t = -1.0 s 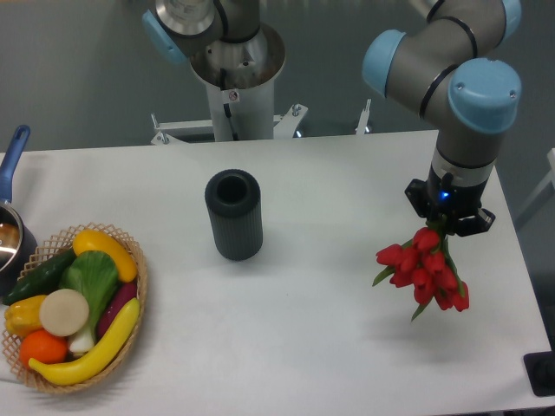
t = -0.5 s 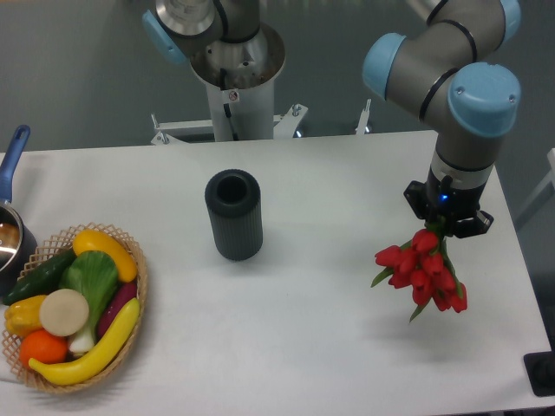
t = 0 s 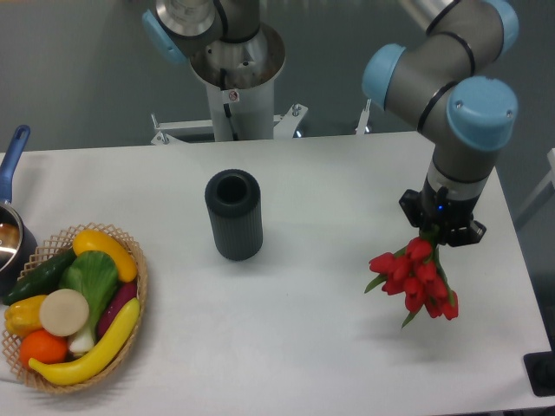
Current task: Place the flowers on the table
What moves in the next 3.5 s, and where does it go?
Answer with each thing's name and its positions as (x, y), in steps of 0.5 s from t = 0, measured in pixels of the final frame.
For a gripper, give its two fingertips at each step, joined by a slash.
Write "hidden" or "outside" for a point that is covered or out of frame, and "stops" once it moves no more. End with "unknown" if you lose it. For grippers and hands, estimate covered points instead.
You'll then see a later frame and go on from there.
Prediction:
bunch of red tulips: (420, 265) (402, 284) (384, 303) (368, 317) (363, 318) stops
gripper: (433, 244)/(427, 240) (418, 266)/(412, 262) (400, 281)/(394, 277) (381, 300)/(374, 295) (380, 303)/(368, 295) (400, 309)/(358, 282) (417, 299)/(372, 273) (435, 290)/(389, 264)

